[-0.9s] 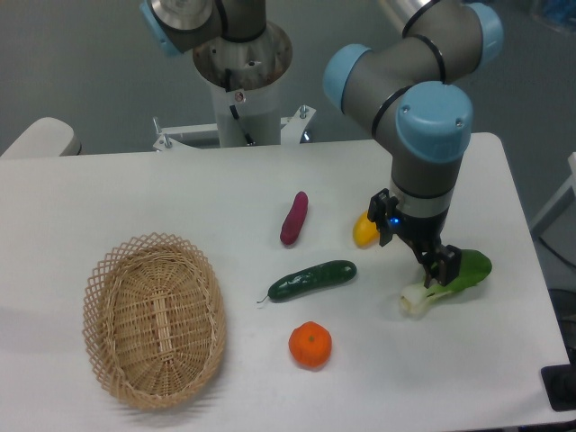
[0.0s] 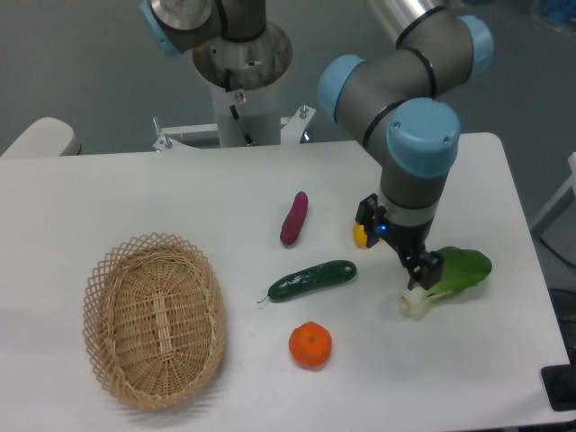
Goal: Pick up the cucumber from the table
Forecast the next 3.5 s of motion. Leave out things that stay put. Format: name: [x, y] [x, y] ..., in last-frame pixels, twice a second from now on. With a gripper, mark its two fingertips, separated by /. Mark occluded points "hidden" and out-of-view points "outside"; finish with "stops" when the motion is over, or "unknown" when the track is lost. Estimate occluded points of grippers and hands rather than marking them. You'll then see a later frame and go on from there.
gripper: [412, 282]/[374, 244] [389, 294]/[353, 256] [365, 294]/[330, 260] [335, 283]/[306, 249] [327, 280]/[310, 261] [328, 278]/[323, 273] [340, 264]/[335, 258] [323, 281]/[318, 275]

